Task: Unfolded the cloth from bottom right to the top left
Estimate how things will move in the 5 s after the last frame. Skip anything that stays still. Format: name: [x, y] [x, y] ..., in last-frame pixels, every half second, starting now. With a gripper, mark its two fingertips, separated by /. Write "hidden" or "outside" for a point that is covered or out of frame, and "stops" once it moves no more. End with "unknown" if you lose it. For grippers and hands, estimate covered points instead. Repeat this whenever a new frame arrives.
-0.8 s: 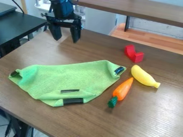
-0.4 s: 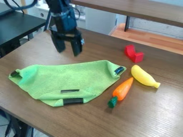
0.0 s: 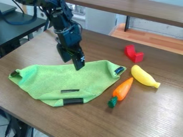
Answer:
green cloth: [67, 81] [67, 81] [67, 81] [67, 82] [67, 82] [68, 82] [68, 80] [69, 75] [70, 67] [69, 67] [69, 65]
black robot gripper: [66, 62]/[79, 70] [69, 74]/[77, 84] [69, 82]/[74, 94] [69, 87]/[73, 98] [71, 96]/[73, 100] [68, 85]/[70, 88] [72, 71]/[74, 74] [74, 58]/[77, 59] [67, 43]/[70, 44] [65, 42]/[67, 43] [66, 40]/[69, 41]

